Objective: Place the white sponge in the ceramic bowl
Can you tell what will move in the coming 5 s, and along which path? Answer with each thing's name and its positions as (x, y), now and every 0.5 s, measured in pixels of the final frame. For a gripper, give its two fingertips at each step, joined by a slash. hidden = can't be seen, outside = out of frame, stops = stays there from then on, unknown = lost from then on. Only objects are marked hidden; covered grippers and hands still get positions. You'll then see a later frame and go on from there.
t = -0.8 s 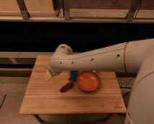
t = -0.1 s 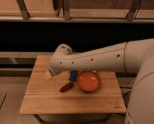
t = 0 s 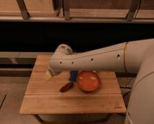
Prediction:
robot's right gripper: (46, 80)/(59, 68) (46, 80)/(59, 68) (46, 80)/(59, 68) (46, 79)/(59, 68) (53, 77)/(66, 68) (56, 76)/(68, 68) (61, 72)/(74, 65) (63, 72)/(75, 66) (61, 75)/(73, 69) (60, 76)/(72, 68) (63, 75)/(74, 69)

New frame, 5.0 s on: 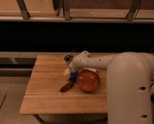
blue and white sponge: (74, 76) (74, 76) (74, 76) (74, 76) (71, 75) (67, 74) (70, 75) (77, 77) (84, 79) (86, 80) (86, 81)
robot's right gripper: (63, 75)/(74, 69) (67, 74)/(77, 68) (69, 76)/(78, 71) (69, 76)/(75, 74) (70, 74)/(71, 74) (66, 71)/(66, 71) (68, 68)/(68, 67) (80, 70)/(81, 69) (85, 71)/(86, 71) (87, 73)/(88, 72) (84, 74)/(90, 72)

